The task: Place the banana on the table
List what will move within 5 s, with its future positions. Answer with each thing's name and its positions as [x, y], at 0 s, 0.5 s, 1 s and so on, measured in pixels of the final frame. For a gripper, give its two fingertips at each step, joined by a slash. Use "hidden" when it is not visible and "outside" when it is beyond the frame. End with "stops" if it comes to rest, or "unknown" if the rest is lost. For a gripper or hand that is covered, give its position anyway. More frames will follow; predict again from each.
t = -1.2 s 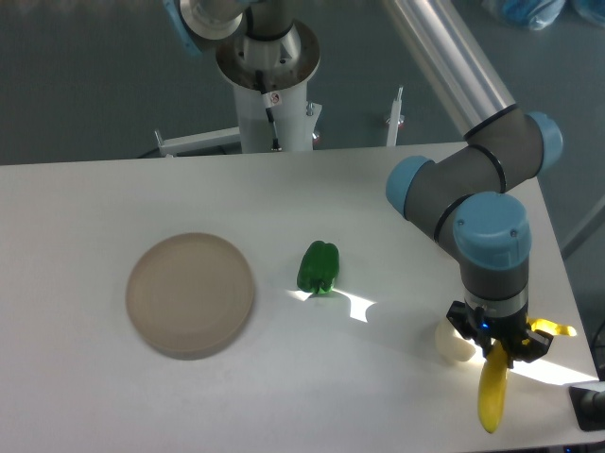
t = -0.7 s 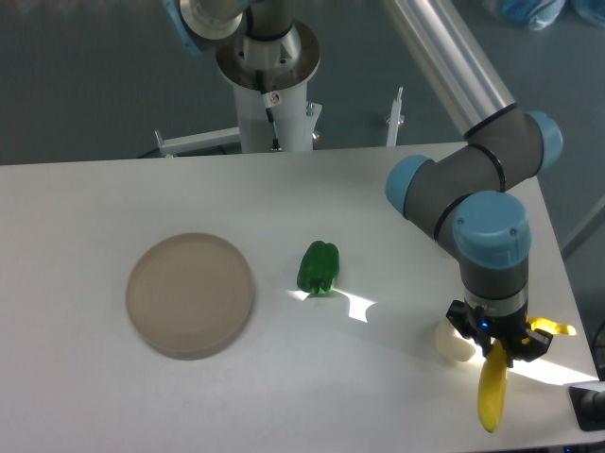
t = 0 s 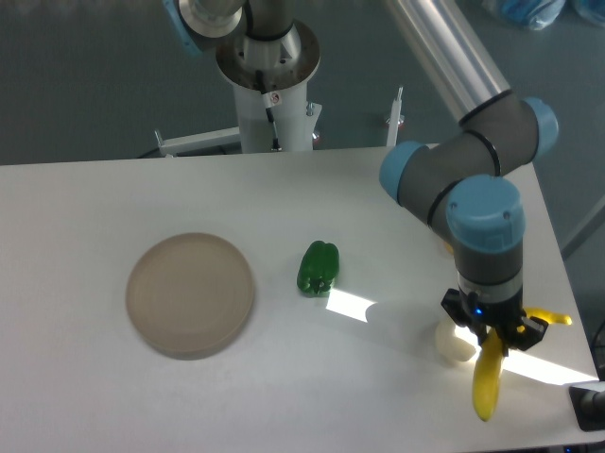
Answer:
yellow banana: [498, 349] [475, 306] [430, 324] [385, 341] [352, 351] [330, 353] [329, 347] [329, 344] stops
gripper: [508, 355]/[487, 347] [484, 307]/[465, 299] [434, 297]/[417, 289] [385, 339]/[365, 335] [353, 359]/[334, 355] [335, 356]/[316, 350] [335, 348]/[316, 341] [335, 346]/[316, 338] [336, 344]/[318, 334] [340, 346]/[315, 333] [373, 348]/[323, 329]

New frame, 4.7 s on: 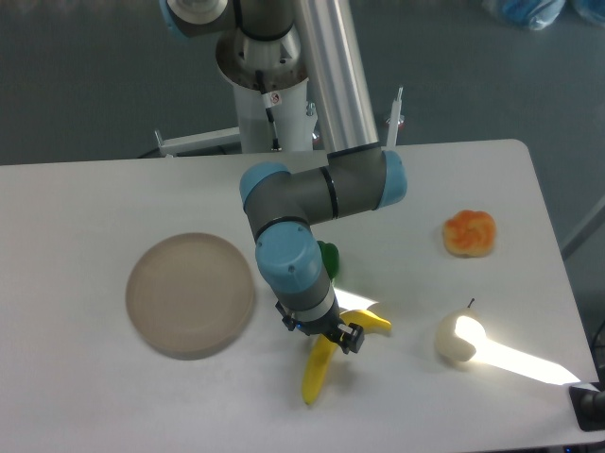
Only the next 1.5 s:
gripper: [345, 347]/[312, 331] [398, 344]/[345, 328] [458, 332]/[402, 315] [477, 298]/[427, 272]

